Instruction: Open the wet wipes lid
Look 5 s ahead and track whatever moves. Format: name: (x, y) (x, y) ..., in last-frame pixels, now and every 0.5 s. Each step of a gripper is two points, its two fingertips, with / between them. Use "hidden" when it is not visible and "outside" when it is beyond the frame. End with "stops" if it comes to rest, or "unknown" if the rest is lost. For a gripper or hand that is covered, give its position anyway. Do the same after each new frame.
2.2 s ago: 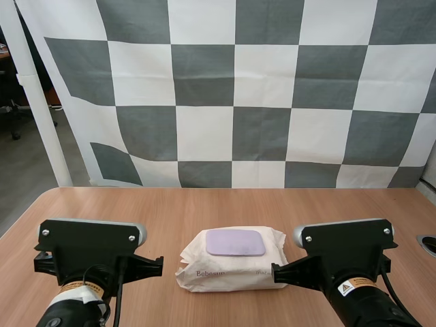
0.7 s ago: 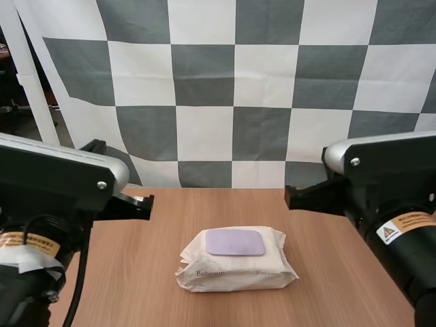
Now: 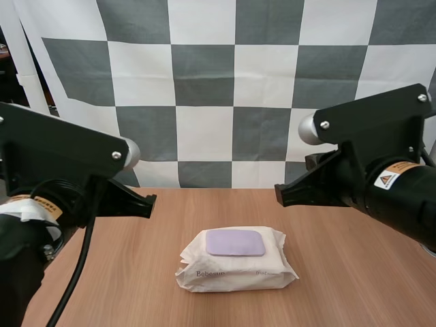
wet wipes pack with purple lid: (236, 260) (236, 260) (236, 260) (237, 260) (239, 260) (241, 260) (243, 262) (244, 264) stops
robot's left gripper: (113, 147)/(113, 147) (143, 219)/(172, 239) (165, 240)/(189, 272) (179, 251)/(200, 283) (201, 266)/(219, 294) (216, 279)/(218, 282) (220, 280)/(221, 281) (219, 281)/(220, 283) stops
robot's right gripper: (314, 158)/(314, 158) (286, 235)/(318, 214) (289, 231)/(322, 205) (289, 232)/(321, 205) (286, 233)/(318, 206) (276, 239)/(306, 211) (266, 254)/(282, 217) (258, 260)/(265, 223) (250, 261)/(254, 226) (254, 274)/(255, 237) (253, 271)/(255, 234)

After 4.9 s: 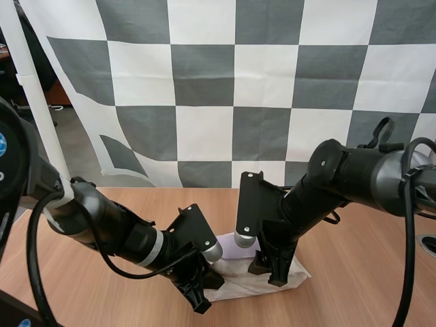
wet wipes pack with purple lid: (244, 266) (244, 266) (242, 263) (242, 262) (260, 274) (258, 274) (255, 270) stops
robot's left gripper: (219, 284)/(219, 285) (220, 284)/(220, 285) (220, 284)/(220, 285) (220, 287)/(221, 288) (220, 287)/(221, 288) (219, 286)/(219, 287) (214, 259)/(227, 287) (206, 208)/(221, 239) (212, 170)/(212, 171) (225, 171)/(225, 171) (181, 198)/(181, 198)
robot's right gripper: (253, 271)/(255, 234) (252, 261)/(254, 241) (249, 243)/(249, 242) (245, 217)/(245, 216) (245, 227)/(245, 227) (245, 223)/(245, 223) (261, 190)/(261, 190) (302, 133)/(302, 133) (317, 122)/(317, 122) (370, 106)/(370, 106) (349, 166)/(349, 166)

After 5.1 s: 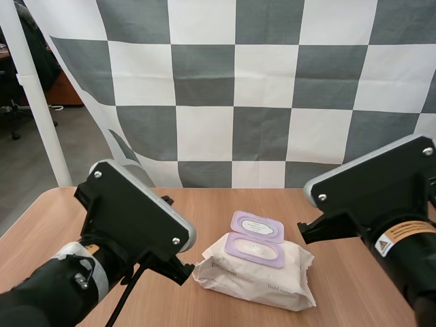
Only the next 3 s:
robot's left gripper: (169, 203)/(169, 203) (133, 214)/(133, 214) (130, 232)/(130, 232) (109, 233)/(109, 233) (108, 232)/(108, 232) (112, 231)/(112, 231) (116, 231)/(116, 231)
robot's right gripper: (342, 175)/(342, 175) (324, 215)/(324, 215) (329, 241)/(329, 241) (329, 243)/(329, 243) stops

